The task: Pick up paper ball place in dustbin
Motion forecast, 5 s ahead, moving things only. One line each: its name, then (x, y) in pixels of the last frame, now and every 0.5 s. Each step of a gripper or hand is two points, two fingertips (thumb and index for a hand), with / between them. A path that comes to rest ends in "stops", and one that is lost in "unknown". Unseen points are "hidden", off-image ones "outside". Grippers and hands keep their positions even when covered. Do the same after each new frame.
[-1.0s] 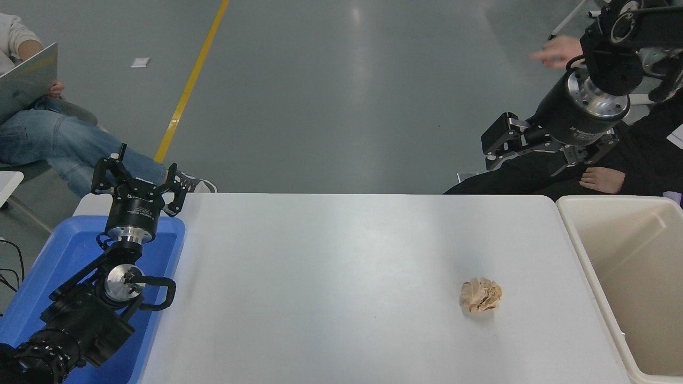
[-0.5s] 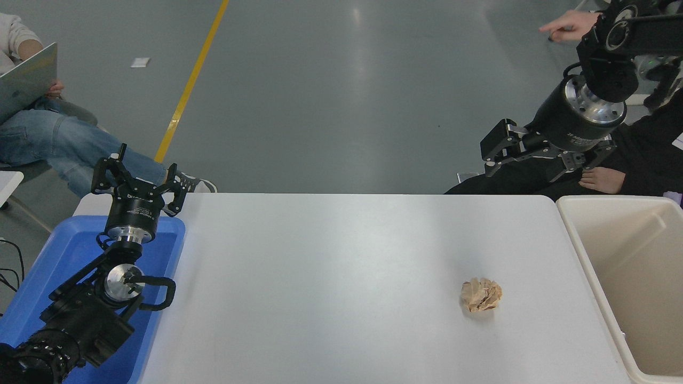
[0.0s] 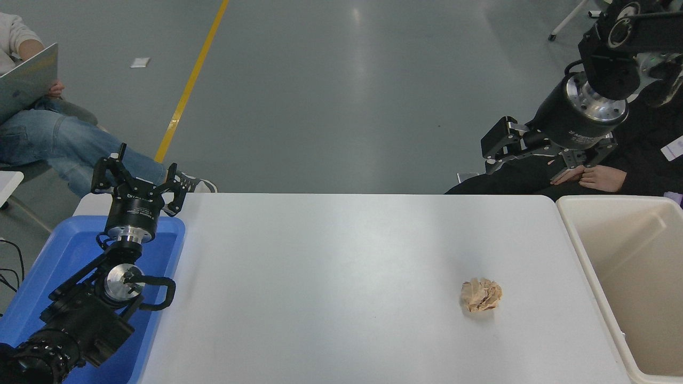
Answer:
crumpled brown paper ball: (481, 295) (481, 295) (481, 295) (481, 295) (481, 295) (481, 296) (482, 296) (489, 294) (515, 282) (534, 232) (561, 205)
left hand of person in black: (563, 167)/(551, 181) outside outside outside (609, 108)/(601, 110) (594, 106)/(586, 106) outside (587, 103)/(583, 110) stops
robot's right gripper: (493, 168)/(550, 174) (497, 177)/(553, 184) (481, 198)/(535, 207) (462, 252)/(509, 260) (458, 294)/(499, 298) (472, 291)/(513, 293) (484, 300)/(484, 300) (489, 295)/(489, 295) (513, 286)/(513, 286) (529, 243)/(529, 243) (545, 204)/(545, 204)

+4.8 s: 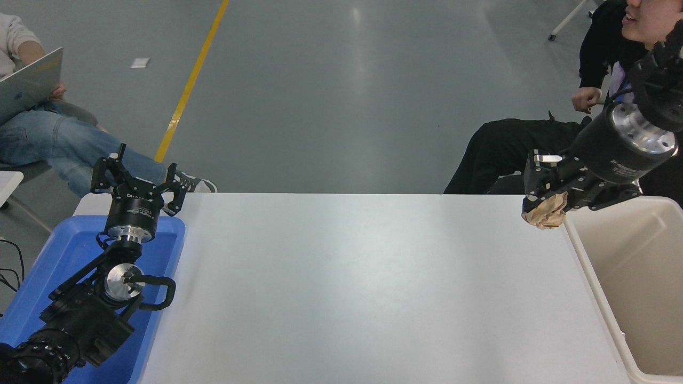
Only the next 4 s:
crumpled brown paper ball: (546, 210) (586, 195) (668, 229) (676, 264) hidden (657, 291) hidden hidden hidden
left hand of person in black: (589, 103)/(585, 111) (589, 103)/(585, 111) (589, 103)/(585, 112) (588, 115)/(580, 119) (589, 122)/(580, 126) (589, 127)/(580, 131) stops
right hand of person in black: outside outside outside outside (648, 176)/(645, 187) outside outside (615, 300)/(621, 311) outside
robot's right gripper: (541, 210)/(541, 210) (579, 197)/(579, 197) (674, 236)/(674, 236) outside outside (682, 260)/outside (668, 265)/outside (635, 264)/(682, 297) (591, 252)/(648, 273)

